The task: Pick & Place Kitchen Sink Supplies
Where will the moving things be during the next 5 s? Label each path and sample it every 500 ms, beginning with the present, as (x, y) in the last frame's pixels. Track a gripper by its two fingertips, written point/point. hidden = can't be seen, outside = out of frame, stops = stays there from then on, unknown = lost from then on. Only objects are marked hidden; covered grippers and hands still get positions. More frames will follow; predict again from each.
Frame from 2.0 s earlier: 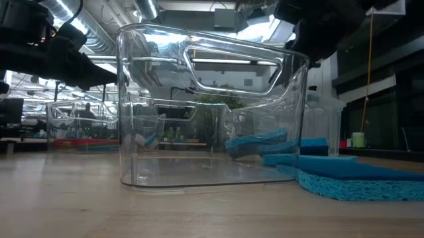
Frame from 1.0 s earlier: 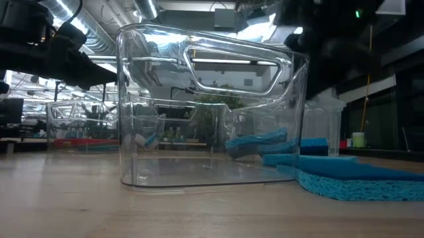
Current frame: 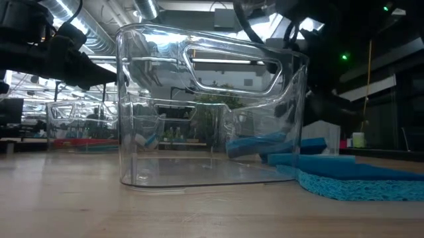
blue sponge: (257, 144) (257, 144) (258, 144) (260, 140) (263, 120) (280, 90) (346, 83) (398, 107) (359, 133) (322, 128) (328, 139)
blue sponge: (293, 149) (293, 149) (293, 150) (294, 150) (294, 150) (294, 150) (294, 150) (294, 150) (282, 150) (257, 151) (257, 151)
blue sponge: (311, 162) (311, 162) (312, 162) (313, 162) (313, 162) (313, 162) (313, 162) (313, 162) (304, 162) (287, 161) (287, 161)
robot's right gripper: (284, 131)/(277, 116) (295, 137)/(286, 121) (279, 144)/(273, 130) (280, 143)/(278, 141) (283, 117)/(283, 117) (298, 72)/(297, 72) (368, 61)/(367, 61) outside (400, 137)/(400, 137) (342, 121)/(342, 121) (349, 133)/(350, 133)

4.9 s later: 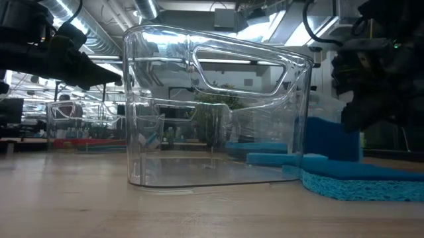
robot's right gripper: (349, 132)/(349, 133) (351, 134)/(353, 136) (350, 133)/(353, 136) (344, 125)/(353, 137) (348, 95)/(349, 102) (364, 77)/(353, 83) (413, 74)/(405, 79) outside/(419, 105) outside/(422, 107) (369, 108)/(360, 105) (348, 118)/(342, 114)

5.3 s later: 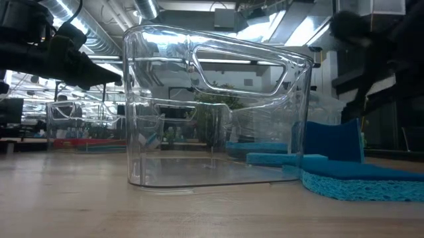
blue sponge: (327, 141) (327, 141) (327, 141) (327, 141) (327, 141) (327, 141) (325, 140) (323, 138) (310, 118) (291, 88) (260, 44)
blue sponge: (287, 161) (287, 161) (287, 161) (287, 161) (287, 161) (287, 161) (286, 160) (284, 159) (267, 161) (263, 161) (263, 161)
clear plastic bin: (217, 110) (217, 110) (217, 110) (217, 110) (217, 110) (217, 110) (217, 110) (217, 110) (180, 107) (170, 106) (170, 106)
robot's right gripper: (357, 116)/(350, 111) (407, 107)/(398, 103) (380, 116)/(375, 113) (397, 123)/(380, 112) (387, 139)/(369, 130) (360, 147)/(342, 139) (353, 149)/(334, 144) (335, 148)/(333, 148) (313, 117)/(311, 115) (290, 80)/(289, 78) (260, 16)/(259, 15)

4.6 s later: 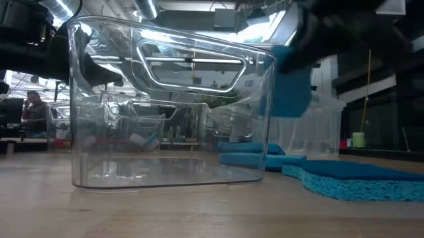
blue sponge: (287, 82) (253, 35) (216, 0) (173, 0) (165, 0) (156, 0) (159, 34) (161, 65) (161, 85) (160, 105) (161, 123)
robot's right gripper: (281, 70)/(280, 68) outside outside outside outside outside outside (157, 52)/(157, 53) (157, 103)/(156, 103) (152, 104)/(152, 104) (154, 107)/(154, 107)

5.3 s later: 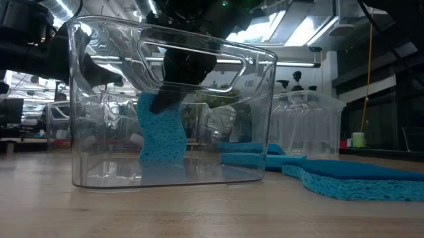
robot's right gripper: (154, 111)/(154, 111) (155, 113)/(155, 113) (153, 102)/(153, 103) (152, 94)/(153, 96) (159, 46)/(160, 53) (207, 18)/(204, 26) outside (353, 66)/(337, 69) (359, 81)/(324, 86) (377, 106)/(327, 100) (381, 175)/(322, 141)

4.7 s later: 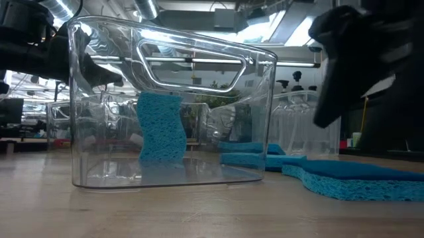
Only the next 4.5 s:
blue sponge: (358, 179) (358, 179) (358, 178) (346, 167) (383, 114) hidden hidden hidden hidden (419, 33)
robot's right gripper: (364, 143)/(319, 120) (407, 199)/(338, 154) (370, 201)/(341, 170) (341, 160)/(340, 159) (378, 79)/(378, 79) outside outside outside outside outside

